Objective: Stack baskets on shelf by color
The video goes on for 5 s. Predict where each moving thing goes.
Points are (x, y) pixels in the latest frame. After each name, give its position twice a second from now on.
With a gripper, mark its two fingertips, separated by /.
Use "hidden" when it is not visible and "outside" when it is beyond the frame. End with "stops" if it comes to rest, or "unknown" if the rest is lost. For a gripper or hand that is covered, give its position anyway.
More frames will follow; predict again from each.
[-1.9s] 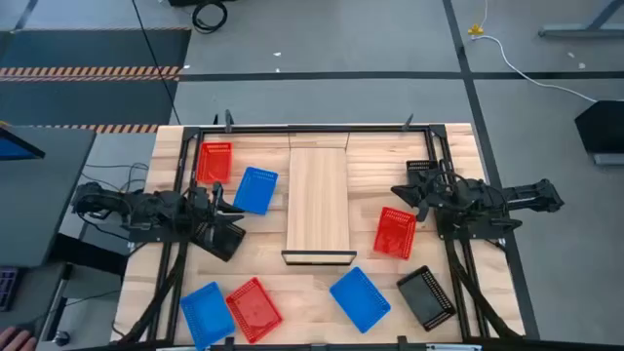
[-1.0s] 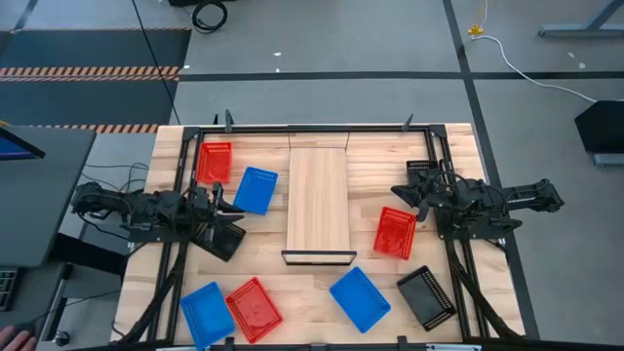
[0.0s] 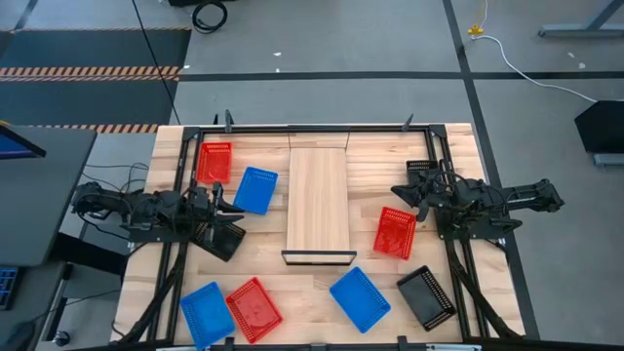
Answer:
robot's left gripper: (245, 212)/(244, 217) (245, 211)/(244, 217) (244, 205)/(245, 211) (225, 177)/(225, 182) (241, 150)/(243, 155) (263, 128)/(265, 131) (261, 127)/(263, 131) (262, 124)/(266, 129) (263, 130)/(271, 140) stops
robot's right gripper: (390, 187)/(390, 187) (390, 187)/(390, 187) (390, 187)/(390, 187) (390, 187)/(390, 187) (411, 159)/(411, 158) (388, 124)/(388, 123) (350, 106)/(350, 106) (326, 106)/(326, 106) (321, 126)/(321, 125) (380, 169)/(386, 161) (400, 198)/(408, 181)

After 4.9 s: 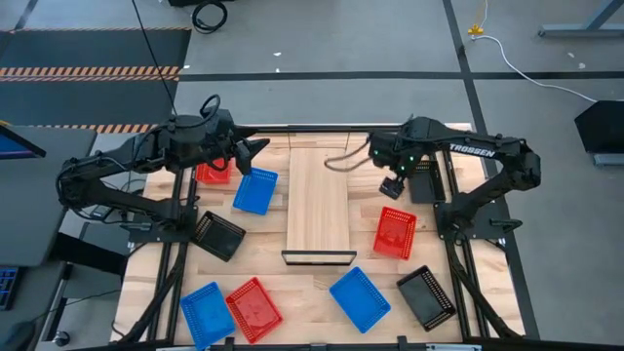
red plastic basket: (395, 233) (395, 233) (395, 233) (395, 232) (392, 225) (353, 172) (318, 162) (317, 158) stops
robot's left gripper: (260, 129)/(270, 140) (259, 137)/(269, 148) (259, 138)/(268, 148) (258, 140)/(268, 148) (257, 152)/(265, 160) (258, 152)/(266, 161) (259, 154)/(266, 163) (260, 164)/(266, 173) (260, 164)/(266, 173) (249, 171)/(256, 180) (258, 192)/(267, 198)
robot's right gripper: (393, 192)/(403, 176) (413, 211)/(420, 195) (393, 213)/(397, 197) (395, 217)/(398, 207) (399, 211)/(399, 210) (368, 169)/(369, 169) (335, 163)/(335, 164) (334, 156)/(335, 157) (333, 156)/(342, 157) (376, 169)/(386, 163) (395, 153)/(405, 147)

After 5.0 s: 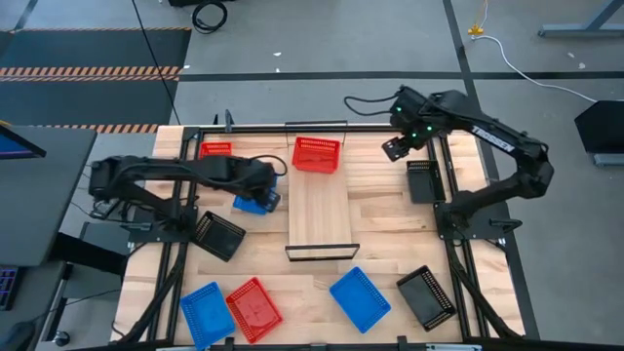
blue plastic basket: (255, 190) (256, 190) (256, 189) (257, 188) (274, 189) (305, 196) (313, 185) (317, 183) (315, 188) stops
robot's left gripper: (258, 192)/(267, 198) (263, 194)/(275, 201) (265, 190)/(276, 198) (270, 200)/(270, 200) (285, 199)/(285, 200) (311, 209)/(311, 209) (317, 200)/(317, 201) (328, 194)/(328, 194) (318, 201)/(318, 202) (319, 199)/(319, 203) (323, 186)/(324, 193)
robot's right gripper: (395, 153)/(405, 147) (406, 151)/(415, 145) (407, 150)/(417, 144) (407, 150)/(417, 144) (403, 146)/(413, 140) (405, 149)/(415, 143) (406, 152)/(417, 147) stops

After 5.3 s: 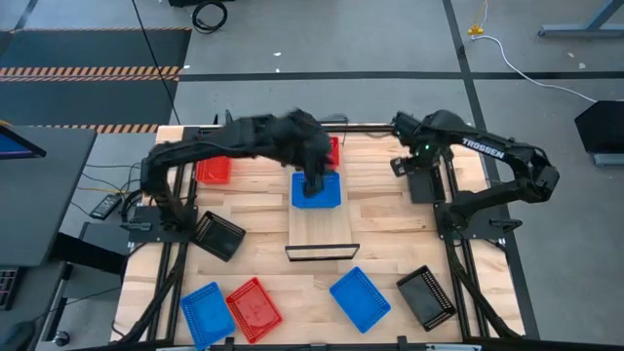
black plastic basket: (424, 181) (424, 181) (424, 181) (404, 170) (375, 167) (350, 189) (339, 202) (328, 215) (324, 223) (325, 231) (325, 231)
robot's left gripper: (332, 163)/(334, 171) (316, 130)/(318, 139) (303, 130)/(306, 139) (268, 118)/(271, 127) (252, 104)/(257, 113) (268, 102)/(269, 111) (266, 108)/(267, 116) stops
robot's right gripper: (409, 175)/(421, 171) (398, 185)/(411, 183) (404, 195)/(412, 193) (389, 190)/(389, 189) (370, 176)/(370, 176) (349, 225)/(349, 225) (333, 242)/(333, 242) (332, 236)/(332, 236) (332, 238)/(332, 236) (331, 241)/(331, 234) (353, 219)/(355, 212)

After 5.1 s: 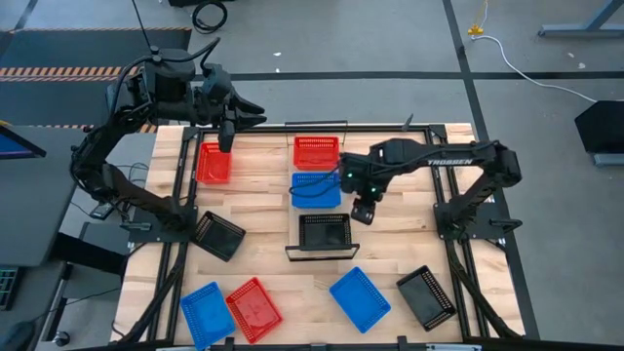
red plastic basket: (214, 163) (214, 163) (214, 163) (214, 163) (214, 163) (214, 163) (214, 163) (220, 160) (238, 153) (255, 146) (283, 138)
robot's left gripper: (265, 111)/(266, 118) (266, 121)/(267, 129) (267, 123)/(268, 131) (267, 124)/(268, 131) (241, 145)/(243, 152) (226, 165)/(233, 171) (225, 160)/(238, 162) (223, 159)/(236, 162) (230, 168)/(232, 169) (236, 157)/(236, 157) (286, 147)/(286, 148)
robot's right gripper: (359, 215)/(361, 209) (363, 227)/(366, 221) (351, 225)/(354, 220) (347, 226)/(350, 221) (367, 216)/(370, 211) (384, 193)/(388, 189) (387, 194)/(391, 189) (386, 192)/(390, 188) (386, 189)/(390, 184) (390, 178)/(394, 174) (384, 166)/(388, 162)

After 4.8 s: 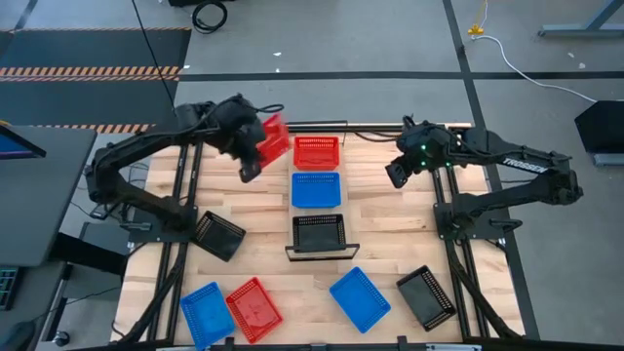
red plastic basket: (265, 142) (305, 136) (320, 140) (317, 142) (315, 147) stops
robot's left gripper: (265, 158)/(266, 158) (306, 153)/(306, 153) (317, 159)/(317, 160) (314, 159)/(314, 159) (311, 157)/(311, 161) (310, 153)/(310, 160) (281, 156)/(285, 162) (256, 176)/(269, 183) (241, 200)/(257, 202) (223, 225)/(236, 220) (223, 223)/(236, 214)
robot's right gripper: (385, 168)/(390, 164) (383, 169)/(387, 165) (383, 173)/(387, 169) (382, 173)/(387, 169) (382, 173)/(387, 170) (382, 174)/(387, 170) (383, 173)/(388, 169) (385, 170)/(389, 165) (391, 180)/(394, 175) stops

